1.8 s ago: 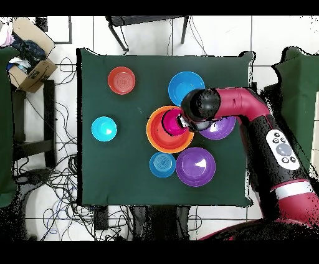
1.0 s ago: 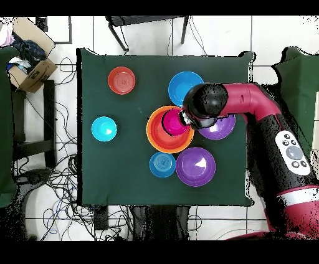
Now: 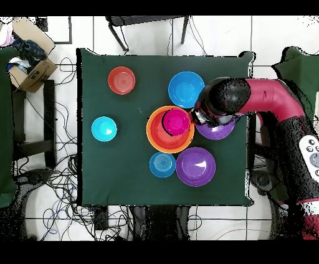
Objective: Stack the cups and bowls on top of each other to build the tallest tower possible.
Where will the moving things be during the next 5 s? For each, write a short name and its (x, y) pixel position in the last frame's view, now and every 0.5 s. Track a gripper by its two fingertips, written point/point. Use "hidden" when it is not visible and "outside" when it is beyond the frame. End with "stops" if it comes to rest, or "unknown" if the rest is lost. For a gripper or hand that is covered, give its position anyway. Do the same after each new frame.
gripper: (197, 118)/(206, 113) (206, 93)/(215, 86) (195, 71)/(204, 64) (190, 74)/(199, 69) (188, 77)/(197, 72) (196, 71)/(205, 66) (200, 69)/(209, 65) (198, 71)/(207, 67) (195, 75)/(203, 71) stops

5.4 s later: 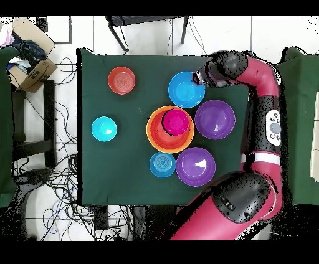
large blue bowl: (186, 90) (186, 90) (182, 88) (181, 87) (183, 80) (185, 72) (187, 66) (184, 71) (181, 83) (178, 97) (176, 102)
gripper: (193, 79)/(201, 76) (189, 84)/(196, 81) (191, 80)/(191, 80) (190, 77)/(190, 77) (192, 71)/(192, 71) (197, 61)/(197, 61) (199, 54)/(199, 54) (197, 56)/(197, 56) (193, 71)/(193, 71) (189, 85)/(189, 85) (186, 89)/(186, 89)

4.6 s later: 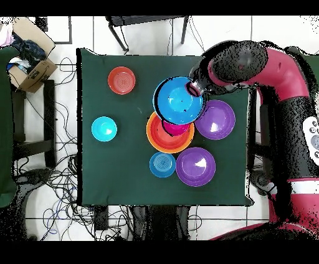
large blue bowl: (178, 100) (175, 102) (174, 101) (170, 104) (169, 107) (171, 109) (173, 110) (174, 109) (175, 109) (176, 111) (177, 115)
gripper: (189, 87)/(189, 87) (186, 89)/(186, 89) (185, 86)/(185, 86) (180, 89)/(180, 89) (179, 93)/(179, 93) (182, 95)/(182, 95) (184, 96)/(184, 96) (185, 95)/(185, 95) (186, 94)/(186, 94) (188, 97)/(188, 97) (187, 104)/(187, 104)

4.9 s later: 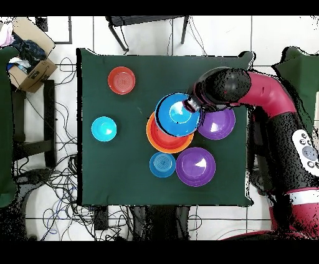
large blue bowl: (177, 115) (176, 119) (175, 121) (176, 121) (176, 121) (176, 122) (177, 123) (177, 124) (176, 124) (175, 122) (175, 120)
gripper: (188, 101)/(188, 101) (185, 108)/(185, 108) (185, 107)/(185, 107) (186, 107)/(186, 107) (186, 107)/(186, 107) (186, 108)/(186, 108) (188, 110)/(188, 110) (187, 111)/(187, 111) (186, 111)/(186, 111) (186, 108)/(186, 108) (186, 106)/(186, 106)

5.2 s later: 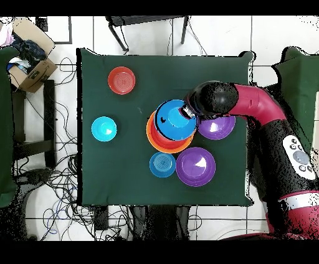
gripper: (186, 106)/(186, 106) (186, 107)/(186, 107) (185, 108)/(185, 108) (183, 107)/(183, 107) (182, 107)/(182, 107) (182, 108)/(182, 108) (183, 108)/(183, 108) (185, 110)/(185, 110) (185, 110)/(185, 110) (185, 110)/(185, 110) (180, 113)/(187, 106)

